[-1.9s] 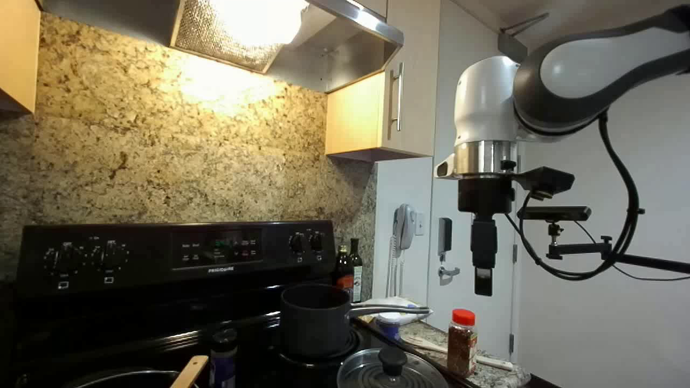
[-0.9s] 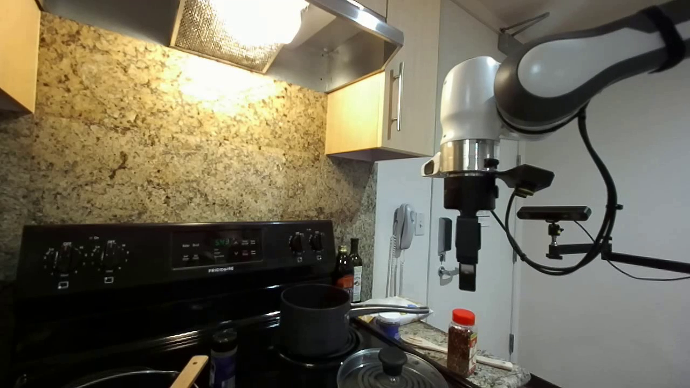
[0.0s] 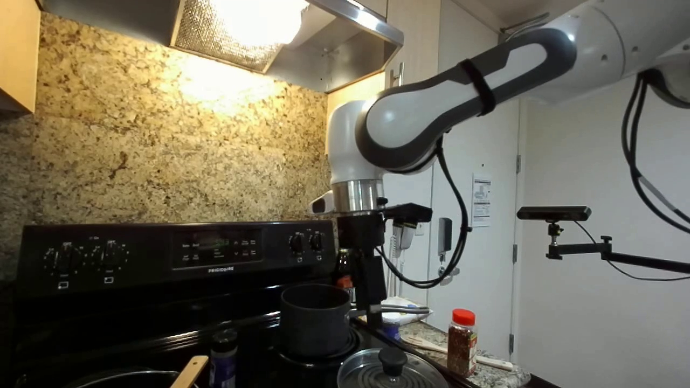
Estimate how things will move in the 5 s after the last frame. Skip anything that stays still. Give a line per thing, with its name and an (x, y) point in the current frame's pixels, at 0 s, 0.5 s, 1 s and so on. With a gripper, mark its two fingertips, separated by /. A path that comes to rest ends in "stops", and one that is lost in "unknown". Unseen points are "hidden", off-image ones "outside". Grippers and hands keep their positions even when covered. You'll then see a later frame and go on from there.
glass pot lid with metal rim: hidden hidden hidden hidden hidden hidden hidden hidden hidden (267, 386) (282, 333)
gripper: (365, 309)/(376, 327) (337, 336)/(354, 356) (325, 340)/(344, 361) (288, 366)/(319, 385) (257, 387)/outside (246, 385)/outside outside outside outside outside (285, 322)/(289, 325)

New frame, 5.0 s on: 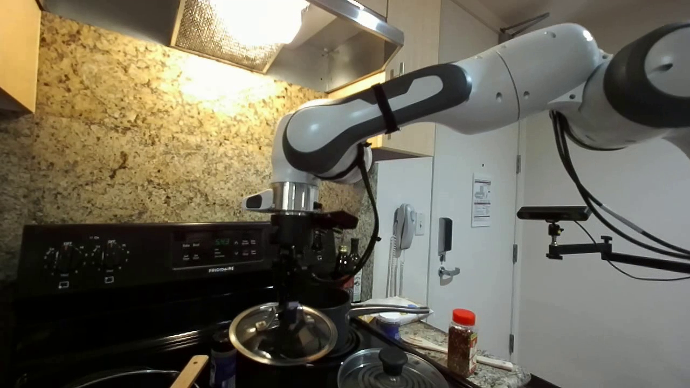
glass pot lid with metal rim: (282, 333) (304, 291) (313, 281) (321, 273) (327, 268) (319, 281) (316, 285) (320, 286) (318, 289) stops
gripper: (285, 322)/(289, 325) (307, 279)/(310, 281) (329, 261)/(330, 262) (327, 265)/(328, 266) (331, 260)/(331, 261) (321, 275)/(321, 276) (319, 278)/(318, 279) (324, 279)/(324, 280) (321, 283)/(321, 283) stops

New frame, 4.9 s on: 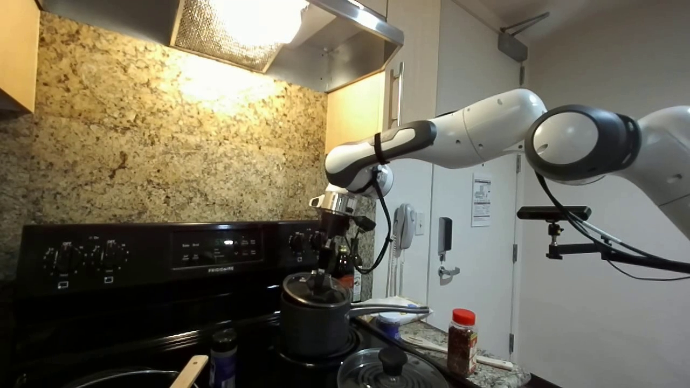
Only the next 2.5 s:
gripper: (320, 283)/(319, 284) (321, 286)/(320, 287) (321, 279)/(320, 281) (325, 249)/(324, 251) (359, 218)/(358, 218) (411, 222)/(410, 220)

